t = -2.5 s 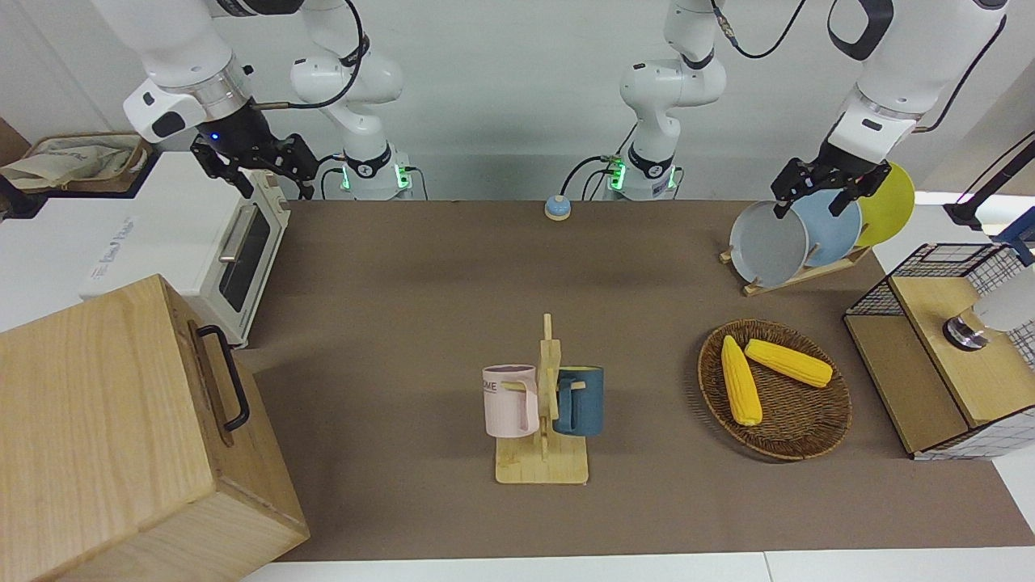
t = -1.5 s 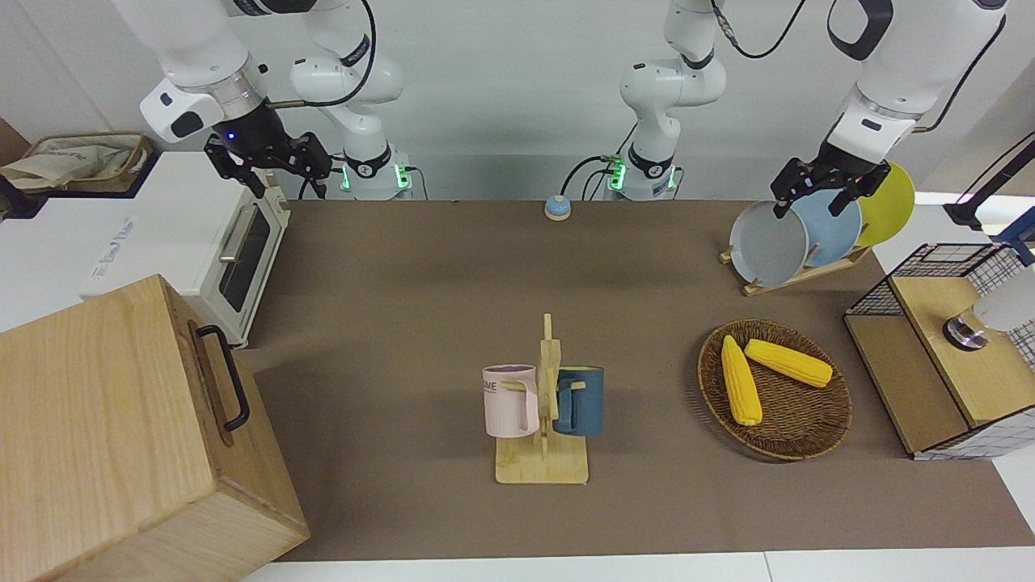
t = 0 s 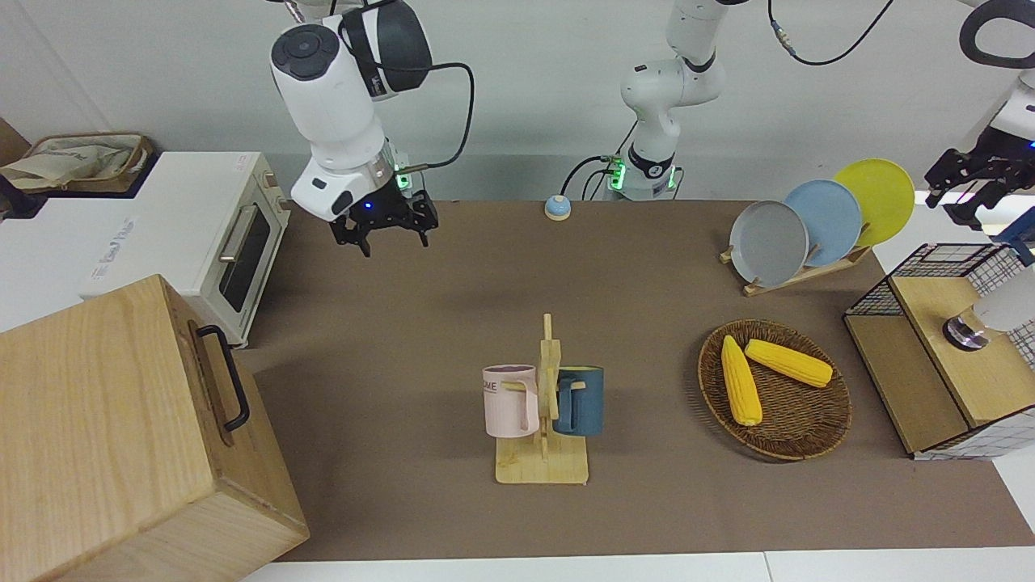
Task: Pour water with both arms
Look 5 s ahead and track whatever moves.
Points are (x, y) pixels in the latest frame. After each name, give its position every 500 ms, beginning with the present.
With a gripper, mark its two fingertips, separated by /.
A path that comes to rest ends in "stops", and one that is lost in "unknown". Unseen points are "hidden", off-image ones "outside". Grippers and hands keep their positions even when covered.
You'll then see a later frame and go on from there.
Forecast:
pink mug: (511, 401) (511, 401) (511, 401) (511, 401) (511, 401) (511, 401) (506, 400) (497, 399) (488, 398) (455, 384) (414, 365)
white bottle with silver cap: (998, 309) (998, 309) (998, 309) (998, 309) (998, 309) (998, 309) (1000, 306) (1003, 302) (1007, 297) (1008, 277) (1009, 252)
left gripper: (367, 255)/(427, 246) (415, 292)/(471, 280) (436, 328)/(492, 314) (449, 359)/(500, 344) (462, 369)/(497, 356) (474, 379)/(493, 368) (475, 383)/(486, 373) (466, 382)/(477, 373) (457, 382)/(467, 372) (426, 368)/(436, 358) (387, 349)/(398, 340)
right gripper: (930, 205)/(967, 222) (959, 228)/(1013, 235) (973, 250)/(1022, 253) (986, 276)/(1027, 268) (986, 289)/(1022, 277) (986, 303)/(1018, 287) (991, 307)/(1019, 289) (1000, 303)/(1025, 287) (1008, 299)/(1032, 284) (1015, 278)/(1033, 264) (1021, 251)/(1033, 238)

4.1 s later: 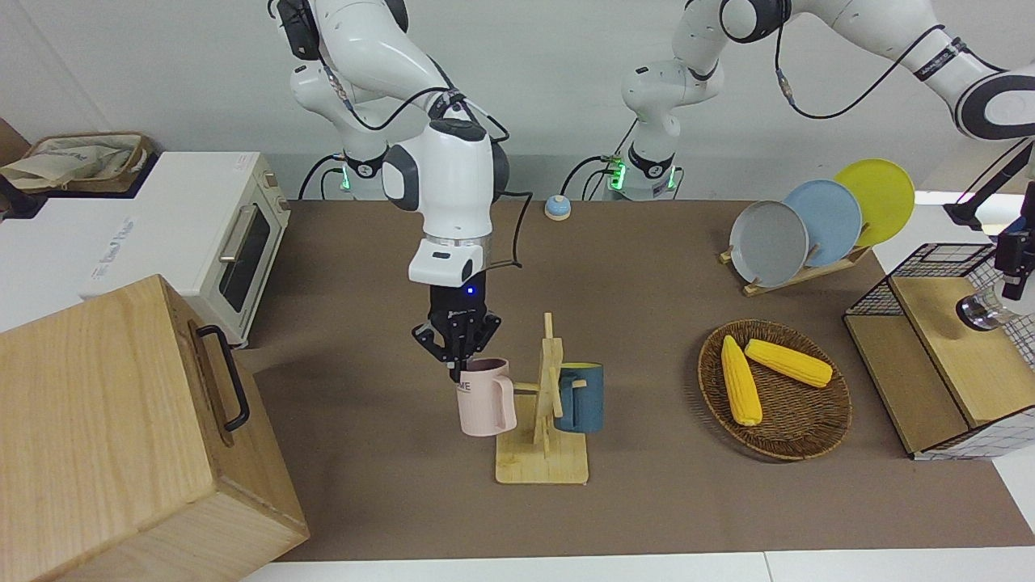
pink mug: (485, 398) (444, 379) (403, 360) (443, 307) (521, 267) (578, 274) (615, 285) (620, 298) stops
white bottle with silver cap: (1007, 296) (1008, 271) (1009, 246) (960, 232) (901, 212) (828, 207) (776, 204) (763, 205) (761, 206) (748, 208) (710, 212)
left gripper: (454, 382)/(464, 372) (416, 363)/(426, 353) (377, 344)/(388, 335) (418, 293)/(431, 285) (496, 252)/(509, 246) (559, 260)/(571, 255) (599, 271)/(610, 266) (600, 283)/(616, 279) (594, 279)/(628, 279) (564, 256)/(614, 262) (488, 228)/(543, 234)
right gripper: (1011, 297)/(1033, 283) (1016, 271)/(1033, 257) (1022, 244)/(1033, 231) (957, 238)/(980, 220) (877, 228)/(914, 207) (805, 221)/(845, 202) (754, 217)/(796, 199) (740, 218)/(782, 200) (738, 219)/(780, 201) (725, 221)/(768, 203) (686, 223)/(731, 207)

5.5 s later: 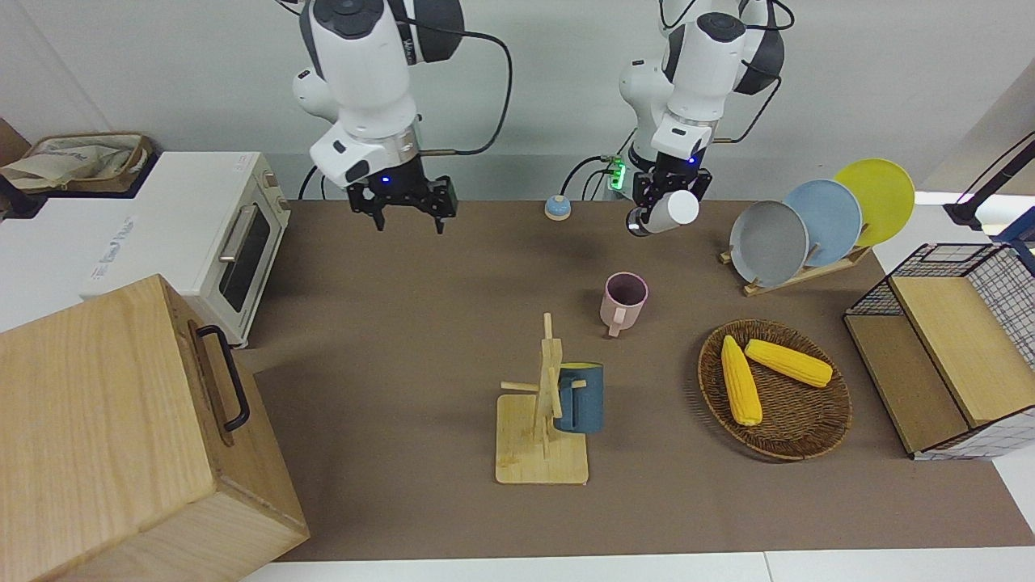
white bottle with silver cap: (665, 212) (640, 219) (632, 233) (631, 238) (630, 239) (629, 239) (630, 238) (631, 238) (631, 238) (634, 239) (642, 241)
left gripper: (382, 230)/(440, 233) (291, 236)/(355, 234) (275, 233)/(339, 233) (273, 231)/(336, 231) (263, 230)/(325, 231) (257, 231)/(319, 231) (245, 223)/(308, 223) (247, 215)/(310, 215) (259, 213)/(322, 213) stops
right gripper: (640, 222)/(686, 209) (616, 226)/(661, 218) (608, 241)/(655, 232) (606, 243)/(653, 235) (605, 243)/(652, 236) (605, 241)/(652, 236) (606, 240)/(653, 235) (606, 238)/(653, 234) (606, 238)/(653, 234) (609, 240)/(656, 235) (618, 247)/(664, 238)

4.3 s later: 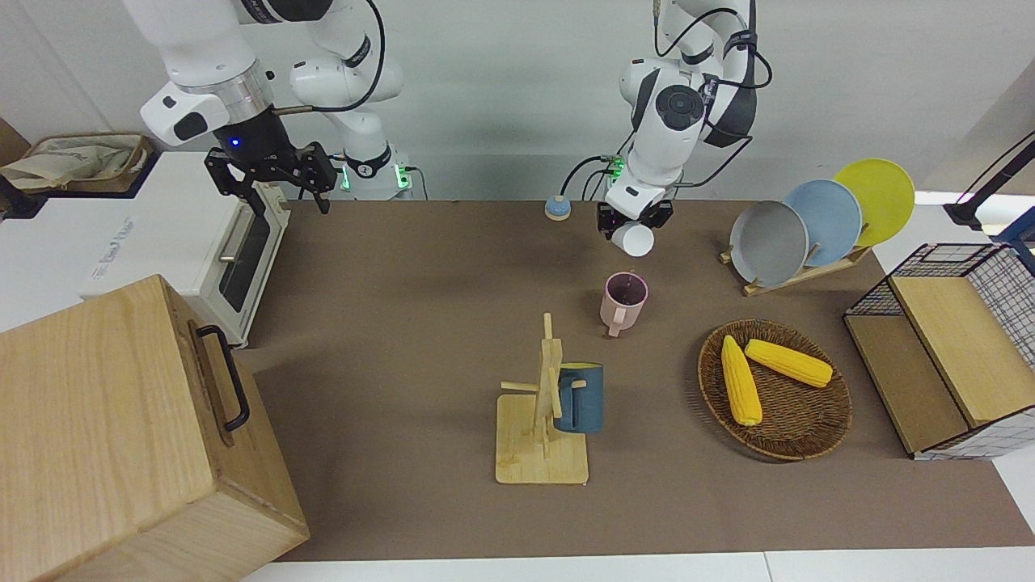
white bottle with silver cap: (631, 238) (639, 240) (648, 243) (696, 247) (760, 252) (832, 254) (939, 243) (993, 243) (1005, 262) (1006, 279) (1000, 292)
right gripper: (606, 238)/(653, 234) (615, 245)/(661, 237) (624, 252)/(669, 240) (673, 259)/(717, 244) (736, 266)/(780, 248) (809, 271)/(850, 249) (917, 260)/(955, 237) (982, 252)/(1013, 234) (1003, 264)/(1029, 249) (1003, 281)/(1030, 265) (991, 298)/(1020, 279)

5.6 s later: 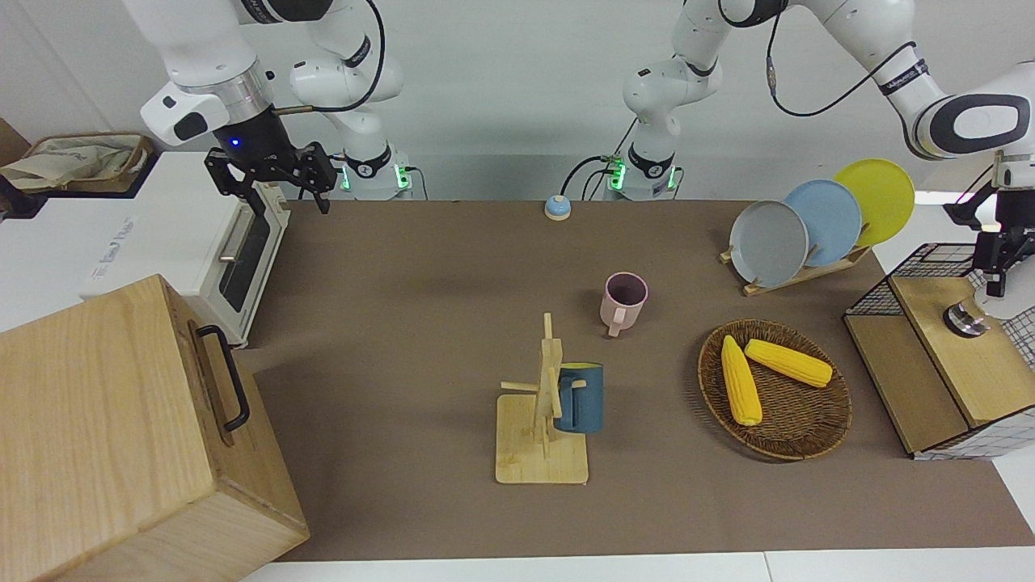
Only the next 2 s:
right gripper: (993, 296)/(1027, 273) (969, 285)/(1025, 267) (971, 263)/(1020, 258) (950, 240)/(998, 243) (925, 220)/(974, 228)

